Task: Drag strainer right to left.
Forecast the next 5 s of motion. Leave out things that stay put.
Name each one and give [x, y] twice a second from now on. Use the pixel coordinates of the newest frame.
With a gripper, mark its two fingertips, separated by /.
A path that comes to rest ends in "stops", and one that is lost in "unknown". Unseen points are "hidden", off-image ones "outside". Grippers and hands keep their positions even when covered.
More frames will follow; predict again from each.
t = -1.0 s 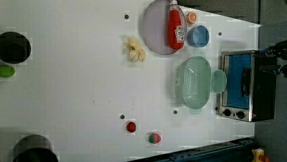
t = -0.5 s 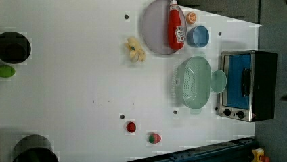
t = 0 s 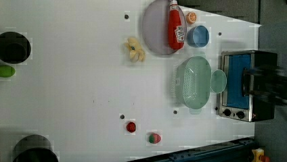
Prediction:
green oval strainer: [194, 83] [194, 83] [194, 83] [188, 81] [185, 82] [179, 83] [172, 87] [163, 91] [153, 90] [143, 89] [127, 89]
black robot gripper: [244, 72]/[248, 93] [183, 91]/[189, 108] [184, 76]/[183, 95] [179, 75]/[178, 95] [174, 76]/[174, 96] [169, 77]/[169, 97] [162, 79]/[162, 100] [152, 83]/[152, 104] [141, 80]/[141, 102] [130, 78]/[130, 101] [111, 79]/[112, 103]

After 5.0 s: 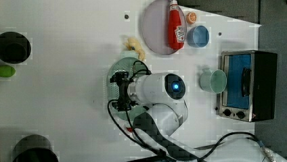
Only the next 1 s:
green oval strainer: [128, 89] [116, 89] [114, 89]
black robot gripper: [113, 79]/[113, 103] [99, 78]/[99, 103] [99, 82]/[102, 106]

